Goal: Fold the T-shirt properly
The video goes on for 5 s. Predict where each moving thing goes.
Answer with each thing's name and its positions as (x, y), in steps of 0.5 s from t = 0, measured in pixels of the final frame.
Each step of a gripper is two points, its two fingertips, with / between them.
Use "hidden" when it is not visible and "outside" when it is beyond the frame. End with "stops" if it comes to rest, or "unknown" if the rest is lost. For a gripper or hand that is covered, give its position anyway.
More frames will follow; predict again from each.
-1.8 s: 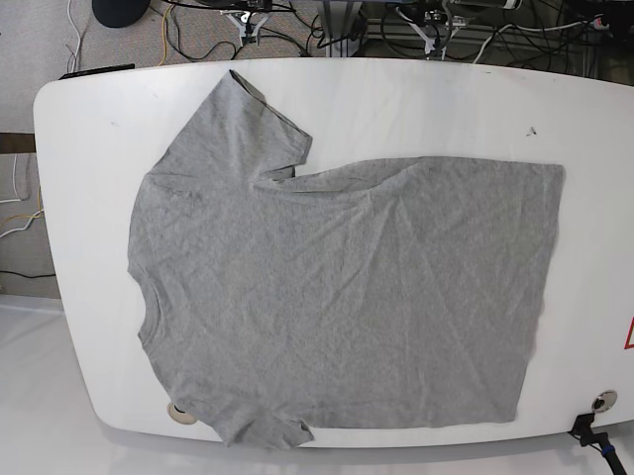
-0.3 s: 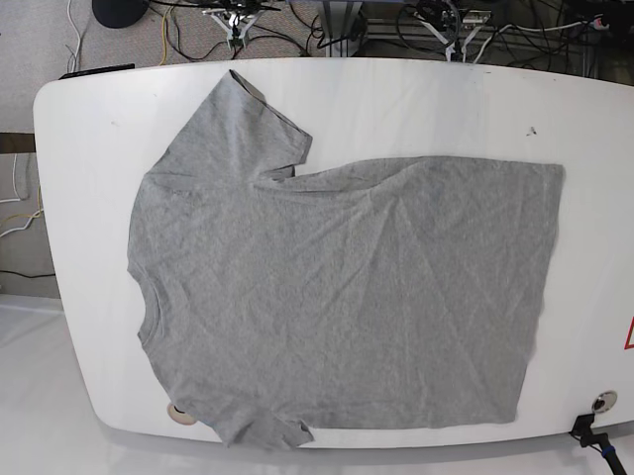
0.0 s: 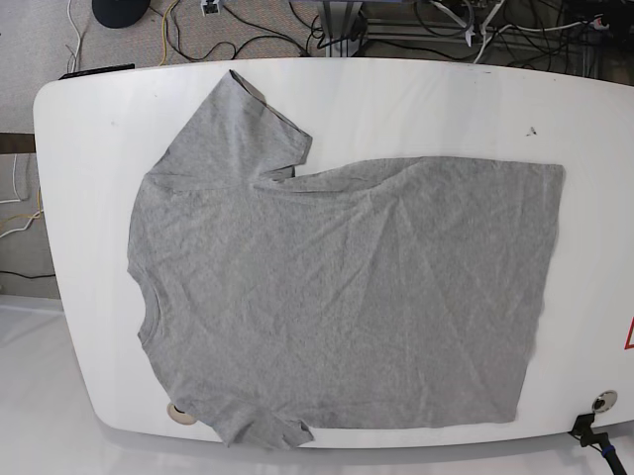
robot's left gripper: (458, 17)/(457, 17) (466, 6)/(466, 6) (477, 31)/(476, 31) (489, 94)/(488, 94) (520, 143)/(520, 143) (563, 149)/(552, 153) (590, 156)/(576, 167) (566, 154)/(553, 165) (553, 178)/(541, 188) (539, 194)/(539, 195) (544, 202)/(544, 202)
robot's right gripper: outside outside outside (158, 55)/(158, 55) (145, 95)/(144, 95) (157, 100)/(157, 100) (159, 97)/(158, 97) (160, 96)/(159, 96) (159, 95)/(159, 95) (160, 95)/(159, 95) (159, 117)/(159, 117)

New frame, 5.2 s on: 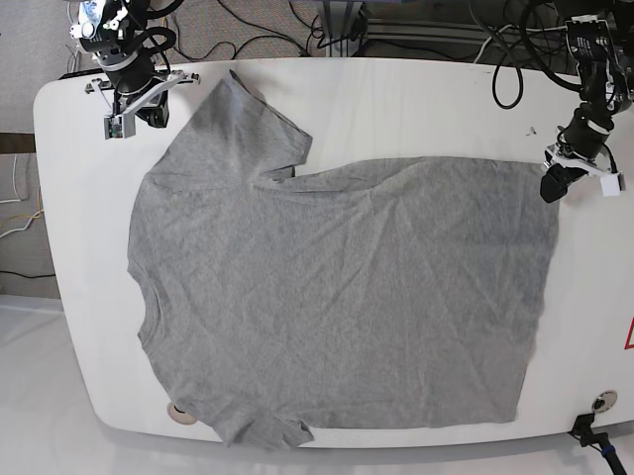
robot's left gripper: (550, 203)/(550, 203) (551, 203)/(551, 203) (552, 184)/(546, 186) (556, 192)/(547, 195) (556, 194)/(547, 197) (555, 200)/(546, 202) (564, 205)/(554, 206) (560, 203)/(550, 203) (558, 194)/(548, 195) (556, 188)/(547, 190) (553, 188)/(545, 190)
robot's right gripper: (158, 128)/(158, 128) (161, 143)/(160, 143) (154, 136)/(153, 136) (156, 135)/(155, 135) (163, 130)/(163, 130) (167, 127)/(166, 127) (172, 128)/(171, 128) (177, 124)/(176, 124) (182, 122)/(182, 122) (184, 122)/(183, 122) (190, 119)/(189, 119)

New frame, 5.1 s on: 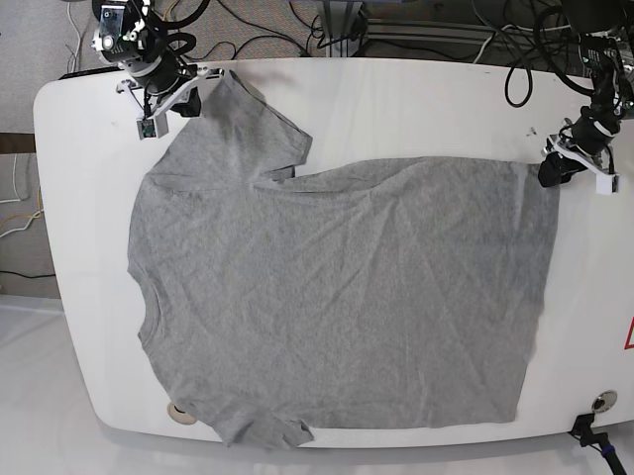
robot's left gripper: (553, 187)/(544, 189) (552, 187)/(542, 189) (550, 187)/(540, 188) (541, 185)/(531, 186) (536, 188)/(526, 189) (522, 193)/(513, 194) (522, 195)/(514, 196) (518, 195)/(518, 195) (515, 195)/(515, 195) (534, 201)/(534, 201) (529, 186)/(529, 186)
robot's right gripper: (192, 118)/(191, 118) (196, 116)/(196, 116) (197, 113)/(197, 113) (202, 117)/(201, 118) (200, 121)/(199, 122) (200, 121)/(200, 121) (201, 118)/(201, 118) (213, 112)/(212, 112) (214, 101)/(214, 101) (204, 100)/(203, 100) (193, 100)/(192, 101)

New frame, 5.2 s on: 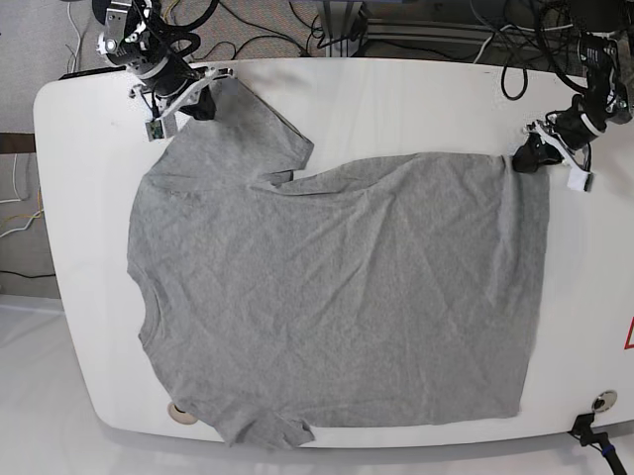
robot's left gripper: (518, 172)/(518, 172) (543, 178)/(531, 177) (561, 193)/(542, 189) (578, 188)/(553, 185) (575, 172)/(551, 173) (553, 180)/(530, 181) (532, 183)/(528, 183) stops
robot's right gripper: (207, 121)/(206, 121) (205, 116)/(204, 116) (212, 117)/(196, 119) (219, 121)/(191, 124) (220, 120)/(193, 123) (221, 120)/(193, 123) (220, 120)/(193, 124) (197, 122)/(172, 120) (209, 106)/(179, 100) (222, 114)/(195, 106) (236, 140)/(210, 132)

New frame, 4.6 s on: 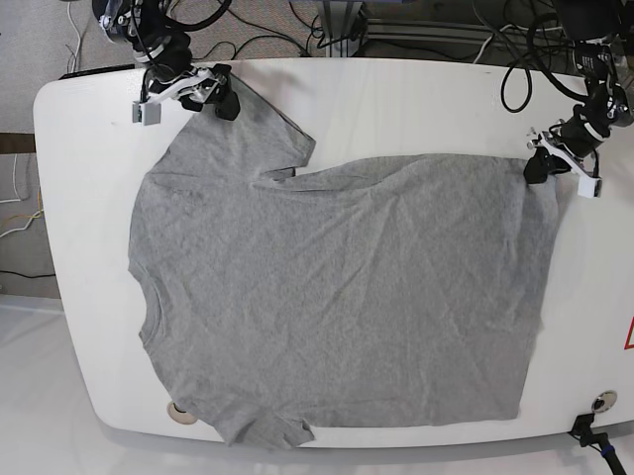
grey T-shirt: (334, 281) (334, 281) (334, 281) (334, 281) (334, 281) (337, 275) (345, 258) (352, 249) (353, 266) (354, 284) (356, 291)
robot's left gripper: (529, 185)/(529, 185) (530, 183)/(529, 183) (532, 182)/(532, 182) (532, 182)/(532, 182) (532, 182)/(532, 182) (532, 182)/(532, 182) (534, 163)/(534, 163) (545, 146)/(544, 146) (552, 217)/(552, 217) (551, 248)/(551, 248) (551, 271)/(551, 271)
robot's right gripper: (225, 120)/(198, 112) (236, 140)/(210, 132) (255, 122)/(230, 116) (258, 115)/(235, 111) (247, 111)/(229, 107) (238, 103)/(238, 103) (231, 99)/(231, 99) (223, 95)/(222, 95) (222, 182)/(221, 182) (232, 233)/(231, 233) (239, 274)/(238, 274)

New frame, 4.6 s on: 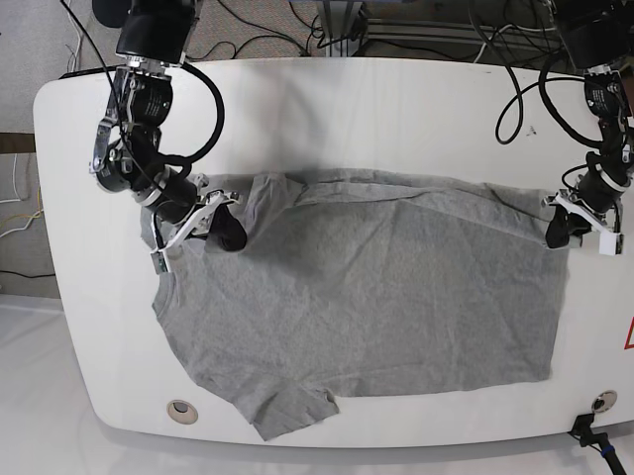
grey T-shirt: (355, 287) (356, 292) (358, 298) (359, 299) (359, 300) (359, 300) (359, 300) (357, 299) (347, 296) stops
robot's left gripper: (552, 250)/(551, 250) (555, 275)/(555, 275) (564, 287)/(564, 287) (563, 282)/(562, 282) (576, 283)/(560, 285) (588, 271)/(566, 269) (589, 247)/(565, 244) (582, 242)/(559, 239) (582, 241)/(559, 239) (574, 224)/(551, 222) (566, 206)/(544, 205)
robot's right gripper: (237, 246)/(236, 246) (238, 274)/(237, 274) (228, 285)/(228, 286) (223, 297)/(222, 297) (226, 290)/(206, 290) (209, 258)/(166, 270) (190, 207)/(148, 219) (182, 198)/(163, 204) (156, 199)/(155, 200) (155, 201)/(154, 202) (162, 201)/(161, 201)

